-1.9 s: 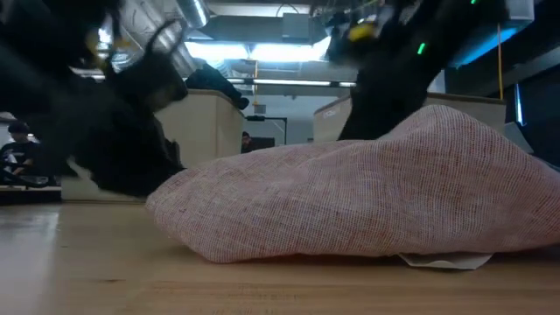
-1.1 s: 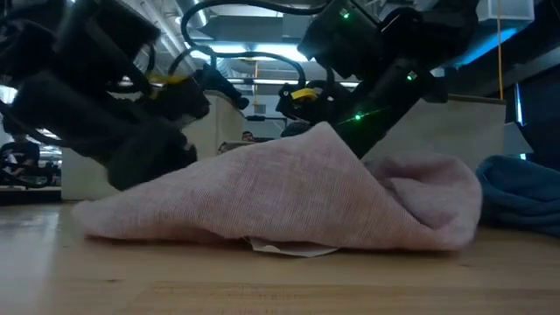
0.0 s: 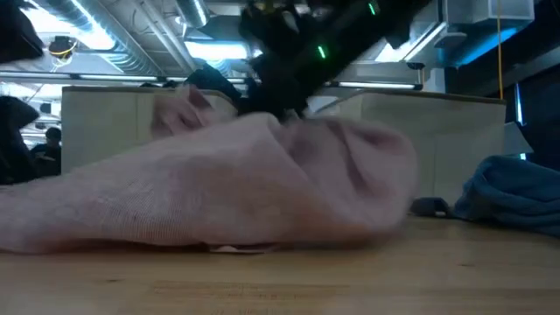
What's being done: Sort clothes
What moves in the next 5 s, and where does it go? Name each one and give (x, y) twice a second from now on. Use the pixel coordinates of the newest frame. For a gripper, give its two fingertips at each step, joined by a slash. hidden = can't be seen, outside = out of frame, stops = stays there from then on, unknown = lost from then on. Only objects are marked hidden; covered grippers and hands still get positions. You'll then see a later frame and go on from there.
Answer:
pink woven cloth: (214, 179) (196, 92) (189, 63) (192, 73) (194, 86) (194, 86) (194, 86) (191, 86) (177, 85) stops
white paper scrap: (245, 242) (246, 231) (246, 227) stops
black garment: (210, 87) (210, 87) (213, 90) (218, 95) (220, 97) (220, 97) (220, 97) (220, 97) hidden hidden hidden
robot's left gripper: (36, 179)/(8, 176) (21, 120)/outside (30, 116)/outside (58, 107)/(37, 97) (63, 108)/(44, 99) (63, 108)/(44, 99) (63, 106)/(43, 96) (63, 106)/(42, 96) (63, 106)/(43, 96) (63, 106)/(43, 95) (69, 101)/(51, 91)
robot's right gripper: (222, 136)/(224, 136) outside/(195, 0) outside (208, 9)/(210, 10) (188, 107)/(190, 107) (180, 101)/(190, 104) (213, 39)/(226, 44) (252, 106)/(261, 103) (205, 82)/(216, 81) (207, 64)/(219, 64) (286, 23)/(289, 31)

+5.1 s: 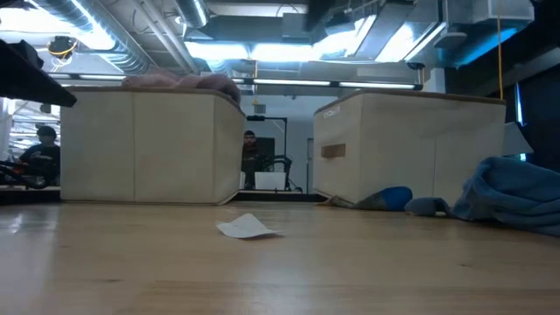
long blue sock: (490, 191) (490, 191) (490, 191) (480, 196) (448, 184) (376, 119) (342, 68) (346, 65) (350, 63) (271, 46) (226, 61)
robot's left gripper: (76, 99)/(60, 90) (107, 104)/(102, 96) (120, 108)/(118, 102) (120, 107)/(118, 101) (121, 104)/(119, 96) stops
robot's right gripper: (309, 22)/(308, 32) (461, 145)/(446, 133) (436, 201)/(437, 195) (441, 224)/(441, 220) (398, 166)/(398, 166) (347, 30)/(347, 30) (361, 3)/(361, 3) (386, 39)/(386, 39) (349, 26)/(349, 26) outside outside

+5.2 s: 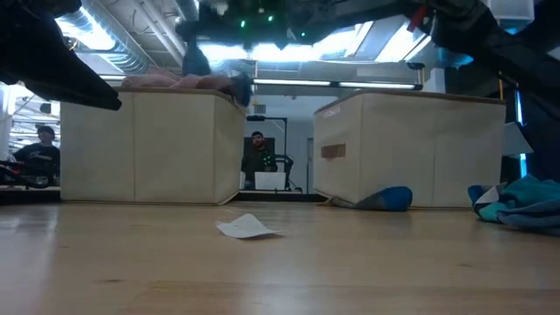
long blue sock: (217, 75) (222, 80) (227, 85) (231, 89) stops
robot's right gripper: (198, 25)/(198, 25) (203, 42)/(214, 49) (266, 19)/(275, 28) (347, 35)/(354, 33) (471, 122)/(487, 120) (530, 207)/(552, 199) (506, 202)/(515, 200) (521, 145)/(538, 157) outside outside outside

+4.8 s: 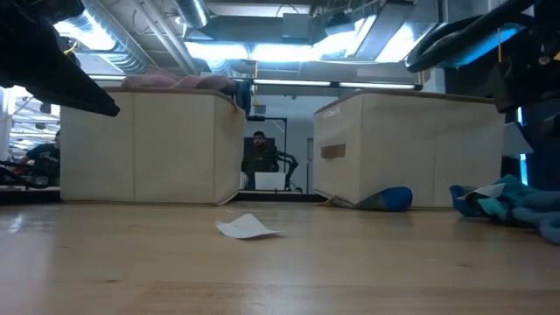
bunched blue sock: (555, 217) (497, 188) (349, 128) (235, 63) (218, 25) (200, 50) (200, 69) (200, 73) (200, 77) hidden hidden
robot's left gripper: (120, 110)/(115, 104) (120, 110)/(115, 104) (120, 110)/(115, 104) (120, 110)/(115, 104) (128, 112)/(127, 106) (134, 111)/(134, 105) (156, 46)/(155, 34) (206, 30)/(213, 24) (205, 93)/(214, 93) (168, 174)/(177, 178) (181, 121)/(189, 122)
robot's right gripper: outside (521, 193)/(519, 192) (343, 122)/(343, 122) (215, 28)/(215, 28) (224, 4)/(225, 4) (194, 43)/(199, 45) (215, 16)/(225, 21) outside/(289, 1) outside/(306, 15) (305, 24)/(303, 37) (303, 31)/(301, 43)

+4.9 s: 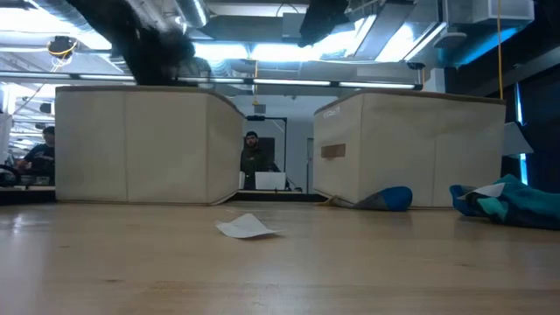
gray sock with blue toe: (373, 200) (373, 200) (373, 200) (373, 200) (373, 200) (371, 199) (360, 194) (336, 180) (303, 159) (288, 151) (284, 152)
robot's left gripper: (177, 143)/(185, 145) (187, 57)/(192, 51) (186, 27)/(179, 8) (172, 43)/(163, 24) (174, 43)/(165, 24) (173, 45)/(164, 26) (177, 42)/(169, 26) (180, 43)/(172, 26) (228, 87)/(225, 81) (279, 122)/(279, 118) (288, 138)/(285, 132)
robot's right gripper: (303, 31)/(301, 43) outside/(302, 9) outside (425, 116)/(432, 115) (410, 175)/(424, 170) (388, 204)/(398, 196) (377, 204)/(378, 203) (335, 147)/(335, 147) (310, 93)/(310, 94) (307, 97)/(307, 98) (306, 98)/(306, 99)

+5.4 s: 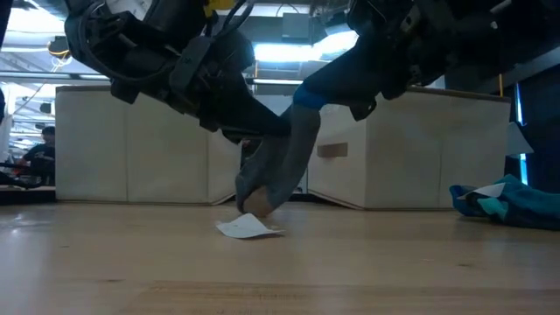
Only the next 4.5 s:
gray sock with blue toe: (282, 153) (249, 64) (204, 29) (188, 60) (195, 70) (202, 63) hidden hidden hidden hidden
robot's left gripper: (288, 137)/(288, 137) (264, 25)/(264, 24) outside (179, 72)/(180, 73) (186, 61)/(197, 58) (198, 41)/(202, 31) (163, 61)/(175, 66) (177, 55)/(181, 43) (183, 53)/(180, 34) (186, 58)/(183, 40)
robot's right gripper: (304, 88)/(302, 96) (321, 74)/(314, 95) (316, 86)/(315, 102) (325, 103)/(325, 122) (322, 99)/(322, 117) (320, 98)/(320, 113) (313, 86)/(315, 102) (337, 93)/(336, 109) (489, 155)/(493, 157) (464, 201)/(473, 197)

